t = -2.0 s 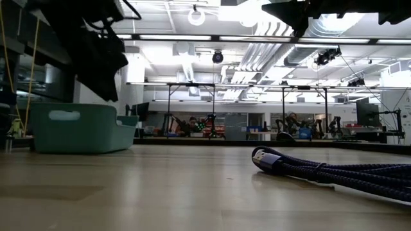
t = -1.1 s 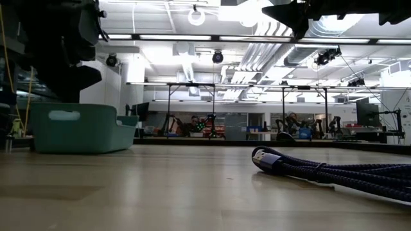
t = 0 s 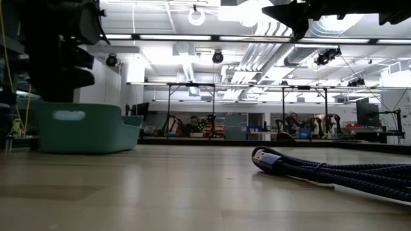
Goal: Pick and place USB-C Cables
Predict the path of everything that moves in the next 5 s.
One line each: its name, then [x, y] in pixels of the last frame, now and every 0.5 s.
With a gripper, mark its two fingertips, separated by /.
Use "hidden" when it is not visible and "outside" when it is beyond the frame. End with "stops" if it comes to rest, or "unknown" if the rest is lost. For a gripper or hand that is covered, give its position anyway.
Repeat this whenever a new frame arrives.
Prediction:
green plastic basket: [89, 128] [106, 128] [109, 128] [108, 126] [107, 124] [110, 125] [113, 128] [113, 128] [116, 129] [121, 129] [130, 129]
robot's left gripper: [58, 110]/[63, 113] [79, 111]/[84, 112] [67, 117]/[72, 118] [49, 133]/[55, 135] [56, 133]/[62, 134] [64, 127]/[70, 128] [56, 115]/[63, 116] [51, 122]/[57, 125] [67, 124]/[72, 126] [86, 122]/[92, 123] [109, 117]/[114, 117]

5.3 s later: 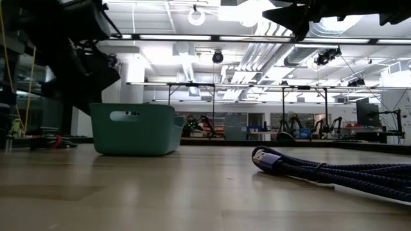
black cable with red tie: [54, 142] [54, 142] [54, 142] [54, 142] [54, 142] [54, 142] [54, 142] [55, 142] [58, 142] [59, 141] [75, 114]
robot's left gripper: [96, 116]/[101, 116] [74, 119]/[80, 120] [78, 116]/[84, 116] [70, 120]/[83, 121] [72, 118]/[86, 119] [51, 133]/[67, 135] [40, 143]/[56, 148] [50, 143]/[65, 148] [53, 144]/[63, 147] [57, 146]/[58, 146] [85, 117]/[86, 117]

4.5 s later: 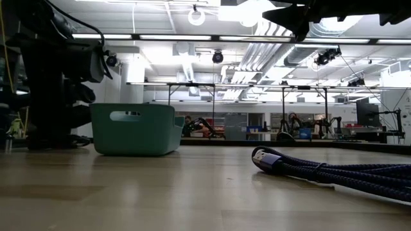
black cable with red tie: [59, 141] [75, 114] [116, 60] [156, 5] [167, 13] [171, 23] [161, 75] [145, 110] [138, 122] [137, 127] [137, 131]
robot's left gripper: [57, 146]/[58, 146] [85, 117]/[86, 117] [131, 53]/[131, 53] outside [179, 13]/[179, 12] [179, 19]/[179, 18] [164, 83]/[165, 83] [150, 115]/[150, 115] [143, 121]/[143, 121] [130, 128]/[130, 128] [125, 139]/[125, 139]
robot's right gripper: outside/[261, 15] outside/[261, 15] outside/[261, 16] [261, 0]/[260, 18] [255, 6]/[254, 23] [255, 7]/[254, 23] [254, 10]/[254, 26] stops

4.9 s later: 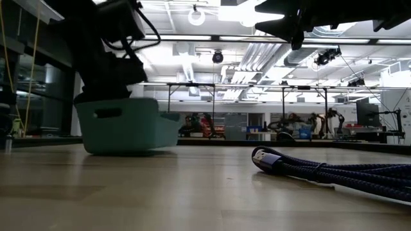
green plastic basket: [127, 126] [134, 128] [137, 129] [137, 129] [137, 129] [135, 129] [138, 128] [130, 130] stops
black cable with red tie: [136, 131] [141, 132] [144, 133] [144, 133] [144, 133] [144, 133] stops
robot's left gripper: [126, 133]/[126, 133] [135, 143]/[136, 142] [135, 142]/[137, 142] [135, 142]/[138, 142] [135, 142]/[138, 141] [133, 142]/[142, 140] [140, 128]/[150, 125] [145, 73]/[155, 70] [143, 61]/[151, 58] [150, 61]/[157, 54] [151, 16]/[154, 7]

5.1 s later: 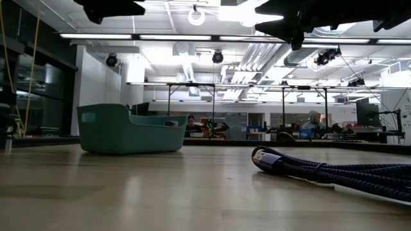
robot's left gripper: [145, 11]/[146, 0] [126, 6]/outside outside outside outside [35, 31]/[4, 2] outside outside outside outside outside

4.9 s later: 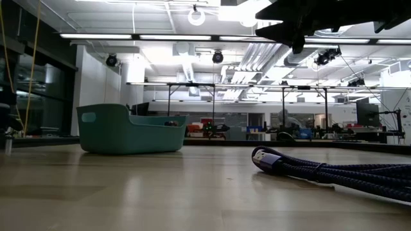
green bundled cable: hidden hidden hidden [76, 83] [173, 47] [186, 39] [179, 37] [171, 36] [172, 76] [153, 90] [145, 108]
robot's left gripper: outside outside outside [127, 72]/[126, 72] [209, 26]/[209, 26] [177, 29]/[177, 29] [176, 28]/[176, 28] [176, 28]/[176, 28] [182, 65]/[182, 65] [160, 88]/[160, 88] [150, 108]/[150, 108]

